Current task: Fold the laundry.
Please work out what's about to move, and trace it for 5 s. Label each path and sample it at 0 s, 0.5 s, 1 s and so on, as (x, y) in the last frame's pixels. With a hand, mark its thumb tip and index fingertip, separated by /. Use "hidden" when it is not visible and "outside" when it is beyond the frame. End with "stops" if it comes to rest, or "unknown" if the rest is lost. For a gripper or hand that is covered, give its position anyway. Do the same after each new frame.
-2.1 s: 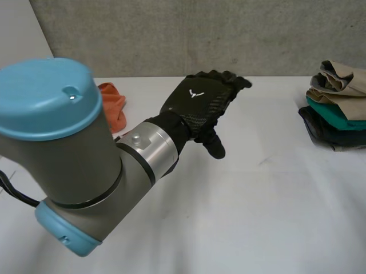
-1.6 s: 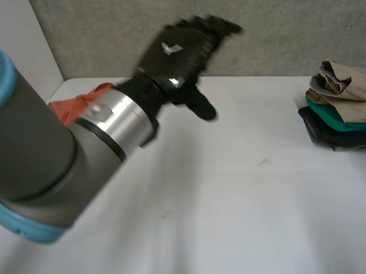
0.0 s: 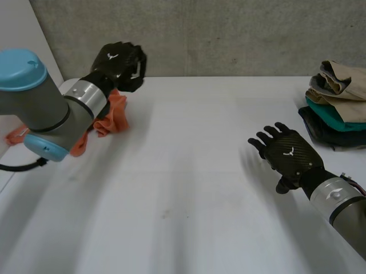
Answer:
orange towel: (80, 121) (80, 118) (81, 115) (131, 142) (180, 170) (206, 176) (217, 170) (227, 164) (203, 49) (200, 141) (205, 142)
left robot hand: (136, 86)/(142, 71) (108, 125)/(120, 93) (112, 122)/(120, 103) (129, 132)/(140, 101) (145, 141)/(160, 98) (149, 144)/(164, 102) (146, 143)/(158, 110) (142, 141)/(152, 118) (110, 0)/(116, 0) (131, 168)/(140, 145) (130, 170)/(139, 148)
right robot hand: (280, 190)/(250, 141) (285, 188)/(255, 138) (288, 187)/(259, 138) (295, 194)/(269, 142) (301, 201)/(279, 147) (304, 189)/(284, 142) (305, 164)/(287, 131) (306, 139)/(289, 121) (315, 6)/(303, 0) (274, 171)/(260, 155) (304, 176)/(299, 163)

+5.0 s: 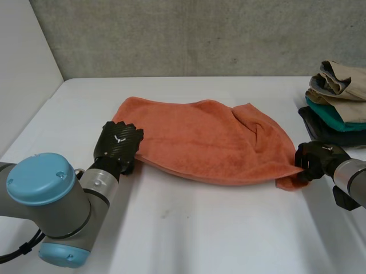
orange towel: (205, 142) (204, 144) (202, 143) (208, 130) (213, 121) (204, 109) (202, 131) (212, 172) (215, 161) (224, 158) (244, 161)
left robot hand: (130, 170)/(139, 148) (122, 179)/(128, 157) (113, 186)/(120, 163) (97, 148)/(103, 128) (99, 105)/(106, 86) (97, 107)/(104, 88) (89, 167)/(99, 147) (92, 195)/(104, 175) (117, 144)/(127, 116) (129, 137)/(139, 99) (123, 153)/(135, 107)
right robot hand: (304, 176)/(299, 163) (315, 169)/(308, 157) (321, 164)/(314, 151) (335, 142)/(326, 127) (336, 92)/(326, 76) (317, 99)/(307, 83) (320, 156)/(307, 140) (338, 184)/(322, 169) (317, 142)/(307, 123) (309, 127)/(301, 103) outside

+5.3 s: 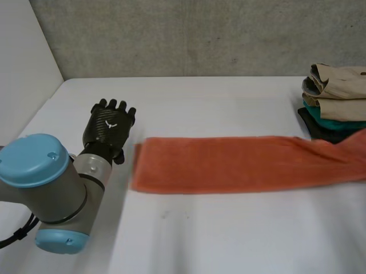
orange towel: (254, 163) (224, 160) (217, 166) (221, 166) (200, 168) (198, 169) (195, 170) (194, 169) (193, 169) (188, 152) (251, 86)
left robot hand: (120, 161)/(133, 111) (116, 158)/(126, 103) (140, 151)/(154, 94) (159, 161)/(174, 104) (135, 145)/(143, 86) (185, 164)/(194, 111) (172, 182)/(181, 134) (178, 152)/(200, 94) (182, 157)/(204, 100) (182, 157)/(204, 100) (191, 147)/(215, 86)
right robot hand: outside (200, 151)/(185, 134) (223, 168)/(196, 122) (280, 164)/(267, 144) (200, 178)/(165, 136) (239, 166)/(229, 116) (222, 192)/(204, 147) (215, 202)/(191, 154) (209, 203)/(187, 163) (204, 173)/(187, 148) (269, 84)/(258, 61)

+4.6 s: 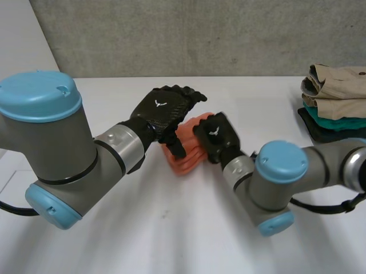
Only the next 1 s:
orange towel: (193, 142) (273, 64) (352, 73)
left robot hand: (182, 155)/(204, 99) (194, 144)/(220, 81) (212, 164)/(244, 98)
right robot hand: (212, 159)/(197, 135) (292, 55)/(282, 33) outside

